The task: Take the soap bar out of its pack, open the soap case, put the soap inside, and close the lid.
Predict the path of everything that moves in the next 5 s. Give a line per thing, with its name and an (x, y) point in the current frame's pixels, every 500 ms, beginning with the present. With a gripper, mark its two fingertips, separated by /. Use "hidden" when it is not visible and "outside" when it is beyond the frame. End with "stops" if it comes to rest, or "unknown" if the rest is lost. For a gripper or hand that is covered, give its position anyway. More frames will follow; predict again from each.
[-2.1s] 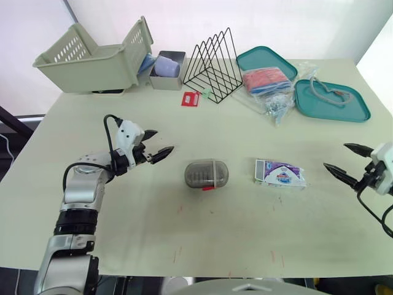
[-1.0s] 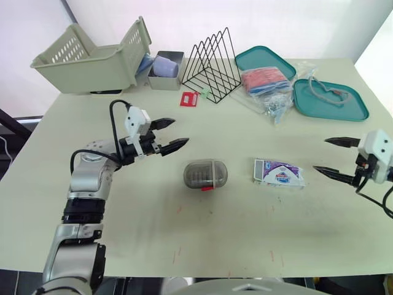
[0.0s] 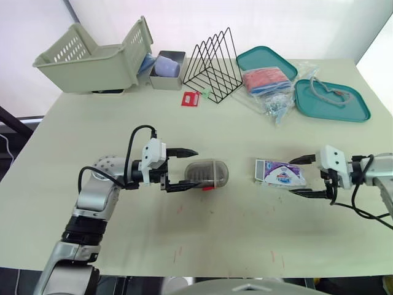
purple and white soap pack: (280, 173) (279, 174) (277, 175) (276, 176) (286, 171) (303, 172) (325, 167) (336, 156) (347, 144) stops
right gripper: (289, 162)/(289, 191) (290, 165)/(290, 186) (292, 167)/(292, 182) (294, 170)/(294, 177) (306, 164)/(306, 172) (323, 166)/(324, 174) (344, 164)/(343, 172) (347, 158)/(345, 164) (351, 151)/(347, 155) (346, 149)/(341, 152) (351, 128)/(324, 145)

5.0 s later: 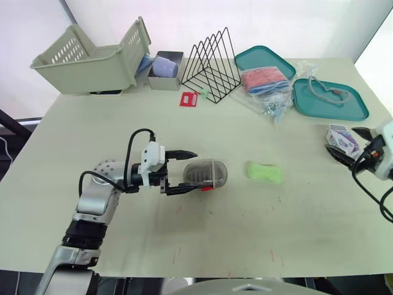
translucent gray soap case body: (201, 175) (201, 175) (201, 175) (201, 175) (202, 175) (203, 175) (203, 175) (203, 175) (203, 175) (210, 172) (220, 167)
translucent gray soap case lid: (222, 174) (222, 174) (222, 174) (222, 174) (223, 174) (224, 173) (224, 173) (224, 173) (224, 174) (232, 171) (244, 167)
gray slotted soap tray: (206, 176) (206, 176) (206, 176) (206, 176) (207, 176) (208, 176) (208, 176) (208, 176) (208, 176) (215, 173) (226, 167)
left gripper: (198, 155)/(201, 185) (197, 157)/(199, 187) (197, 159)/(198, 186) (198, 161)/(198, 188) (201, 162)/(201, 189) (204, 162)/(204, 189) (204, 162)/(204, 189) (204, 162)/(204, 189) (204, 163)/(204, 189) (211, 158)/(211, 185) (222, 151)/(221, 181)
right gripper: (351, 128)/(324, 145) (303, 175)/(299, 208) (303, 177)/(300, 211) (302, 178)/(299, 211) (302, 179)/(298, 211) (301, 180)/(297, 212) (301, 181)/(297, 213) (301, 182)/(297, 214) (301, 182)/(298, 214) (286, 175)/(286, 192) (260, 162)/(266, 155)

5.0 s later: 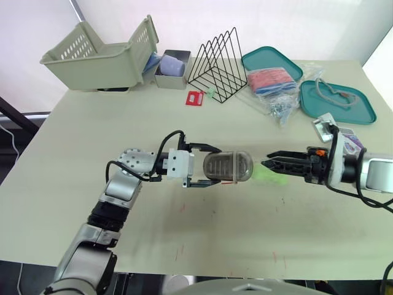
translucent gray soap case body: (220, 167) (220, 163) (222, 162) (225, 162) (227, 162) (227, 162) (227, 162) (226, 162) (224, 163) (223, 162) (221, 162)
translucent gray soap case lid: (244, 167) (244, 163) (246, 162) (249, 162) (252, 162) (251, 161) (257, 160) (287, 163) (317, 165) (320, 164) (317, 162)
left gripper: (222, 151)/(221, 181) (222, 149)/(222, 178) (224, 147)/(223, 177) (226, 146)/(226, 177) (228, 146)/(227, 177) (227, 146)/(226, 177) (226, 146)/(225, 176) (224, 147)/(223, 176) (223, 147)/(221, 176) stops
right gripper: (260, 162)/(266, 155) (242, 160)/(249, 162) (245, 159)/(251, 161) (246, 162)/(253, 163) (244, 163)/(251, 164) (246, 162)/(252, 163) (253, 162)/(259, 162) (282, 164)/(287, 164) (310, 166)/(316, 166) (315, 163)/(324, 160) (313, 158)/(328, 152)

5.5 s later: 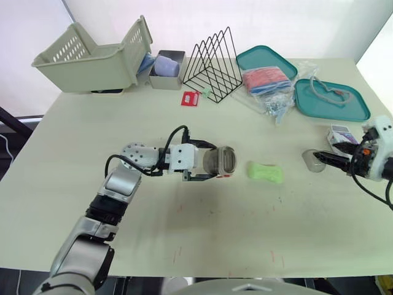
translucent gray soap case body: (219, 161) (217, 162) (213, 161) (213, 161) (215, 162) (217, 161) (217, 161) (212, 158) (211, 157) (211, 158) (208, 158)
gray slotted soap tray: (220, 162) (218, 162) (214, 162) (215, 162) (218, 162) (220, 162) (220, 161) (216, 159) (216, 159) (225, 165) (230, 168)
left gripper: (218, 148)/(217, 175) (216, 150)/(214, 174) (214, 149)/(208, 172) (214, 150)/(209, 172) (216, 150)/(212, 173) (217, 150)/(214, 172) (216, 149)/(216, 172) (212, 146)/(210, 169) (212, 144)/(206, 167) stops
right gripper: (312, 153)/(332, 144) (300, 175)/(299, 201) (299, 176)/(292, 207) (298, 173)/(291, 204) (297, 171)/(290, 201) stops

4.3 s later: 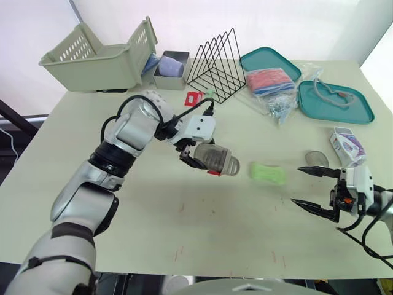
green soap bar: (266, 172) (266, 172) (266, 172) (266, 172) (266, 172) (266, 172) (266, 172) (266, 172) (260, 169) (251, 167) (239, 167)
translucent gray soap case body: (212, 159) (209, 158) (205, 159) (201, 160) (197, 161) stops
gray slotted soap tray: (222, 163) (230, 168) stops
left gripper: (214, 145)/(207, 168) (212, 145)/(205, 168) (208, 144)/(201, 167) (204, 143)/(198, 167) (201, 141)/(199, 165) (197, 147)/(201, 172) (185, 167)/(192, 195) (180, 182)/(187, 211) (182, 180)/(190, 211) (182, 178)/(191, 209) (181, 177)/(191, 206)
right gripper: (297, 168)/(290, 199) (297, 170)/(290, 200) (297, 170)/(291, 199) (298, 169)/(291, 199) (297, 163)/(290, 192) (289, 157)/(282, 184) (272, 159)/(267, 186) (262, 161)/(258, 187) (257, 160)/(254, 180) (249, 158)/(245, 174) (239, 159)/(234, 173)

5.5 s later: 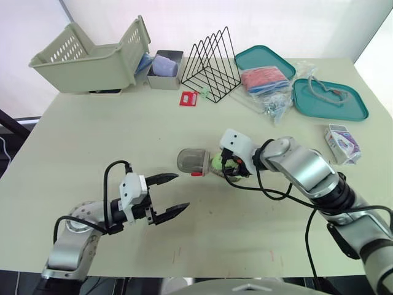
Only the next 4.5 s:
left gripper: (179, 175)/(190, 203) (181, 168)/(190, 196) (182, 160)/(189, 189) (185, 154)/(189, 182) (189, 151)/(190, 178) (194, 149)/(191, 174) stops
right gripper: (228, 159)/(222, 172) (246, 164)/(240, 182) (264, 168)/(257, 192) (279, 172)/(272, 200) (286, 176)/(277, 204) (292, 181)/(282, 208) (294, 183)/(283, 210) (293, 183)/(282, 211) (292, 183)/(282, 211) (260, 158)/(249, 185)

